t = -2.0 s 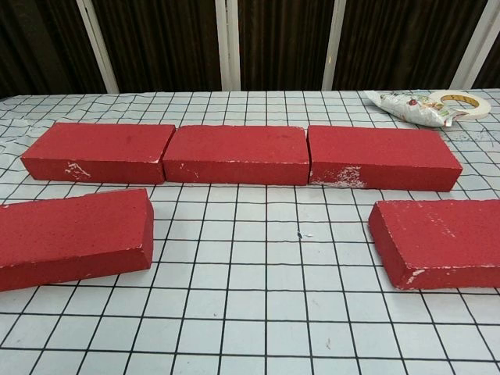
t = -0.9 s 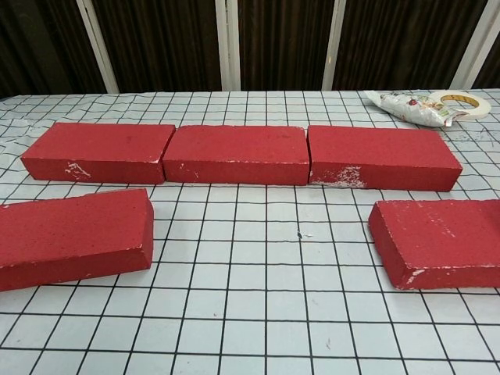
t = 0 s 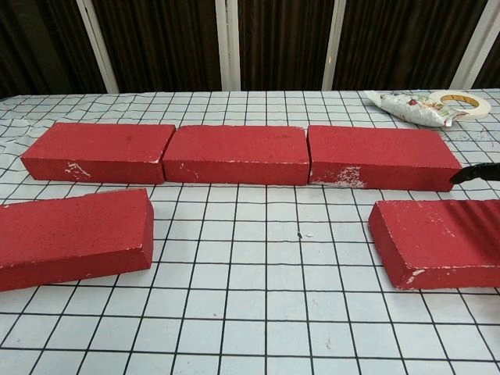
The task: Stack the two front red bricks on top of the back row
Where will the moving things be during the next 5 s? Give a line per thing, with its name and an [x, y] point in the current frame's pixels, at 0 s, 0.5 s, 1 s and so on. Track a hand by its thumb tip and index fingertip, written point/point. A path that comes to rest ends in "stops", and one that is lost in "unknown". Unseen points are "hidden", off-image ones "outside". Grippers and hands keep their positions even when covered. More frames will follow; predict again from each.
red brick with white chipped corner: [484, 243] [484, 243] [480, 239] [474, 211] [455, 140] [399, 95] [334, 91] [324, 111] [323, 121] [330, 127] [331, 129]
right robot hand: [498, 259]/[452, 182] [498, 273]/[446, 196] [497, 269]/[440, 194] [493, 240]/[439, 163] [478, 164]/[428, 95] [404, 110]/[375, 52] [335, 102]/[313, 53] [325, 122]/[305, 78] [324, 132]/[304, 88] [330, 138]/[311, 97] [331, 140]/[312, 100]

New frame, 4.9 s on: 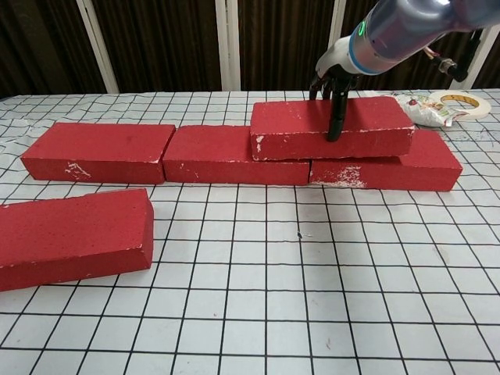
right robot hand: [331, 140]/[312, 99] [331, 143]/[312, 102] [331, 145]/[312, 103] [327, 144]/[309, 103] [325, 144]/[307, 102] [326, 140]/[304, 95] [343, 117]/[315, 64] outside outside outside outside

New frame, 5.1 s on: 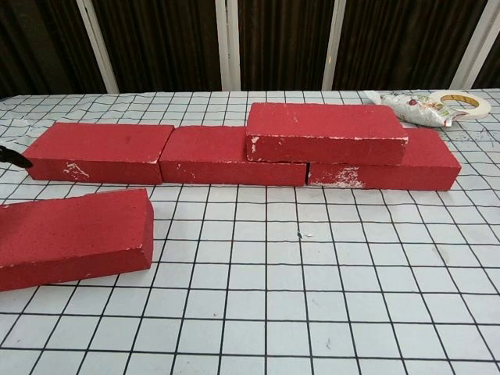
plain red brick: [45, 239] [45, 239] [45, 239] [45, 237] [44, 230] [53, 216] [64, 129] [90, 88] [111, 88] [122, 95] [139, 107]
left robot hand: [0, 248]/[30, 166] [0, 266]/[56, 179] [10, 270]/[65, 182] [16, 269]/[66, 185] [18, 261]/[66, 179] [27, 247]/[70, 173] [26, 151]/[79, 85] [57, 104]/[105, 50] [81, 101]/[122, 53] [94, 106]/[132, 59] [112, 119]/[146, 71]

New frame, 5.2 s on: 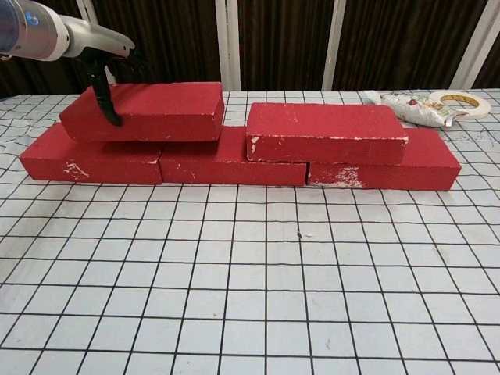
plain red brick: [145, 112] [155, 117] [165, 124] [168, 125] [170, 124] [171, 125] [172, 128] [171, 128] [173, 128] stops
left robot hand: [120, 123]/[152, 77] [130, 129]/[164, 86] [141, 135]/[173, 93] [145, 137]/[176, 95] [147, 136]/[177, 93] [148, 137]/[179, 95] [149, 139]/[179, 97] [149, 140]/[178, 98] [150, 140]/[180, 97] stops

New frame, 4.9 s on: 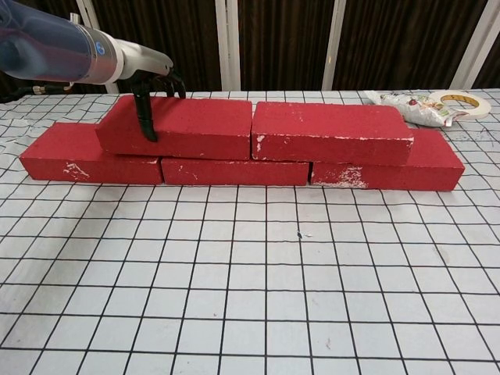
left robot hand: [155, 141]/[183, 97] [156, 140]/[183, 96] [157, 140]/[184, 96] [121, 129]/[148, 82] [66, 130]/[95, 85] [52, 149]/[85, 106] [64, 161]/[98, 117] [69, 164]/[104, 120] [71, 165]/[106, 121] stops

